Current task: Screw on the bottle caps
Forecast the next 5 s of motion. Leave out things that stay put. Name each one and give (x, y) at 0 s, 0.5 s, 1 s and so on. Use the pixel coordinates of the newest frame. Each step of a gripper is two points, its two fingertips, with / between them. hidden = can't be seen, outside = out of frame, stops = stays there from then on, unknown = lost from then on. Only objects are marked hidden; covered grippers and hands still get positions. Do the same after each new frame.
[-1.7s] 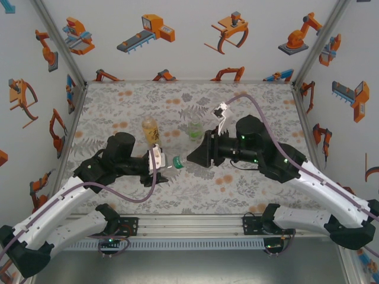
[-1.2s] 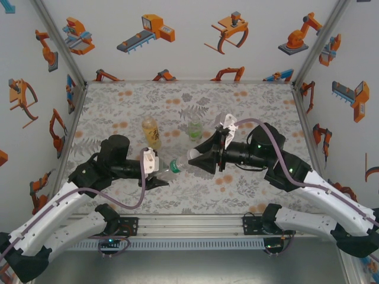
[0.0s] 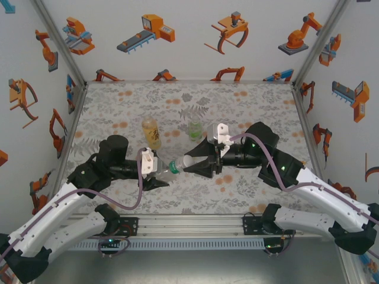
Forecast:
clear bottle with green band: (169, 171) (168, 173) (167, 173) (166, 172) (167, 166) (172, 159) (176, 152) (179, 148) (183, 146) (183, 158) (183, 171)
white bottle cap: (187, 162) (186, 164) (185, 164) (183, 162) (184, 156) (187, 148) (189, 141) (192, 137) (196, 133) (197, 147) (197, 162)
robot's left gripper: (171, 167)/(171, 181) (171, 169)/(171, 183) (172, 171)/(170, 185) (169, 169)/(169, 184) (166, 165)/(168, 178) (168, 154)/(171, 168) (181, 145)/(185, 158) (187, 141)/(191, 154) (187, 139)/(191, 153) (188, 153)/(190, 167) (186, 170)/(185, 184)
robot's right gripper: (184, 163)/(184, 150) (183, 166)/(183, 153) (183, 169)/(182, 155) (180, 166)/(180, 153) (178, 153)/(181, 143) (179, 134)/(186, 130) (190, 125)/(199, 123) (191, 126)/(203, 123) (195, 129)/(209, 124) (212, 152)/(220, 135) (200, 173)/(200, 151)

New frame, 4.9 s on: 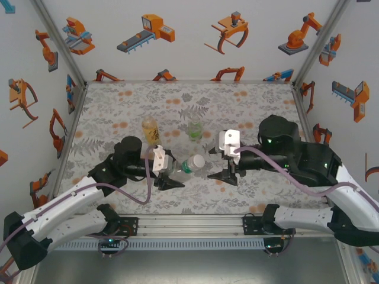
clear bottle with green band: (183, 170) (183, 174) (182, 176) (182, 176) (181, 173) (180, 168) (180, 164) (181, 160) (183, 156) (185, 151) (187, 148)
white bottle cap: (197, 162) (198, 165) (198, 167) (198, 167) (198, 165) (197, 160) (196, 155) (197, 150) (198, 145) (199, 139) (198, 134)
robot's left gripper: (187, 168)/(186, 182) (186, 173)/(184, 187) (186, 174)/(184, 188) (185, 174)/(183, 188) (183, 169)/(183, 183) (182, 162)/(184, 175) (182, 161)/(184, 174) (183, 155)/(186, 168) (185, 152)/(188, 165) (188, 147)/(191, 160) (190, 144)/(194, 157)
robot's right gripper: (204, 172)/(205, 151) (192, 174)/(191, 153) (191, 172)/(190, 157) (191, 171)/(190, 158) (190, 165)/(192, 153) (190, 152)/(195, 142) (192, 150)/(198, 144) (194, 139)/(202, 135) (197, 133)/(205, 132) (199, 127)/(207, 125) (198, 121)/(207, 119)

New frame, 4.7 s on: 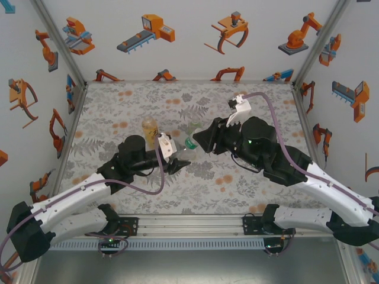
clear bottle with green band: (186, 149) (187, 148) (188, 147) (189, 148) (190, 160) (187, 175) (185, 181) (185, 181) (186, 182) (187, 181) (188, 180)
white bottle cap: (198, 135) (198, 133) (199, 133) (201, 134) (204, 149) (202, 167) (201, 174) (201, 175) (202, 175) (203, 173) (205, 171)
robot's left gripper: (189, 146)/(193, 159) (190, 143)/(194, 156) (193, 144)/(197, 157) (193, 144)/(197, 157) (193, 153)/(195, 166) (190, 175)/(188, 189) (190, 180)/(186, 193) stops
robot's right gripper: (198, 124)/(206, 122) (198, 121)/(206, 118) (192, 125)/(205, 121) (195, 124)/(209, 119) (208, 133)/(220, 123) (207, 174)/(209, 152) (195, 183)/(194, 162) (194, 181)/(192, 164) (193, 177)/(192, 165) (201, 174)/(200, 160) (198, 174)/(197, 161)

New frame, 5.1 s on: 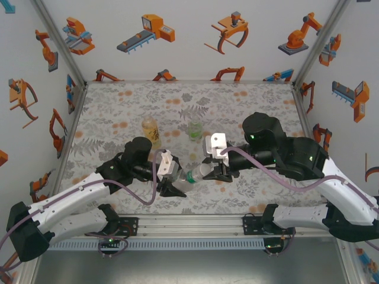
clear bottle with green band: (188, 179) (188, 178) (189, 178) (189, 177) (188, 176) (187, 167) (185, 161) (186, 168) (187, 175) (185, 183) (185, 183)
white bottle cap: (205, 170) (205, 170) (205, 169) (205, 168) (205, 167) (203, 158) (201, 152) (200, 160) (200, 168) (200, 175) (201, 176)
robot's left gripper: (192, 179)/(188, 192) (192, 177)/(189, 191) (193, 176)/(189, 189) (192, 177)/(189, 190) (192, 175)/(189, 188) (190, 164)/(190, 177) (186, 157)/(189, 169) (190, 155)/(192, 167) (189, 175)/(187, 188) (189, 186)/(183, 197) (189, 186)/(184, 198)
robot's right gripper: (198, 174)/(197, 161) (198, 175)/(197, 161) (198, 171)/(197, 158) (197, 173)/(196, 160) (196, 170)/(197, 158) (195, 150)/(202, 143) (201, 137)/(210, 139) (199, 140)/(213, 140) (207, 168)/(212, 147) (198, 185)/(195, 164) (195, 182)/(193, 167)

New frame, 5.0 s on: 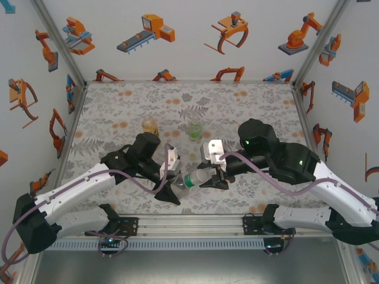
clear bottle with green band: (185, 183) (185, 178) (182, 168) (182, 159) (185, 168) (185, 179) (185, 181) (185, 178) (184, 163) (185, 155) (186, 150)
white bottle cap: (201, 176) (201, 171) (198, 161) (198, 153) (199, 161) (200, 171) (201, 173) (201, 170) (199, 155) (197, 147) (195, 141)
robot's left gripper: (189, 186)/(184, 198) (189, 183)/(185, 195) (185, 162)/(186, 176) (183, 155)/(186, 167) (188, 165)/(188, 178) (189, 180)/(185, 192) (189, 183)/(184, 195) (189, 178)/(185, 191) (187, 157)/(189, 170) (188, 146)/(192, 159) (190, 142)/(195, 155)
robot's right gripper: (195, 183)/(193, 167) (194, 176)/(194, 164) (192, 151)/(198, 144) (200, 139)/(207, 141) (200, 148)/(211, 140) (201, 179)/(202, 157) (195, 180)/(194, 163) (194, 173)/(194, 160) (194, 148)/(200, 139) (195, 137)/(207, 129) (189, 132)/(202, 126)

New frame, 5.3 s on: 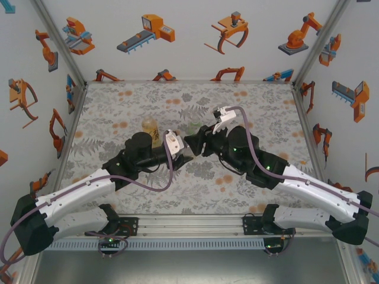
clear bottle with green band: (187, 146) (191, 146) (207, 144) (226, 137) (230, 129) (234, 122) stops
white bottle cap: (193, 138) (193, 138) hidden hidden hidden hidden (239, 107) stops
robot's left gripper: (191, 142)/(196, 154) (191, 139)/(197, 155) (190, 137)/(198, 153) (178, 129)/(189, 141) (165, 126)/(179, 135) (161, 125)/(175, 134) (160, 121)/(175, 129) (153, 122)/(168, 131) (146, 131)/(161, 139) (143, 136)/(158, 143) (146, 137)/(161, 145)
robot's right gripper: (188, 128)/(198, 124) (192, 127)/(201, 124) (210, 124)/(220, 122) (227, 119)/(236, 117) (230, 106)/(239, 104) (229, 101)/(238, 99) (230, 97)/(244, 94) (218, 108)/(231, 104) (192, 125)/(206, 119) (186, 121)/(198, 117) (187, 119)/(196, 115)

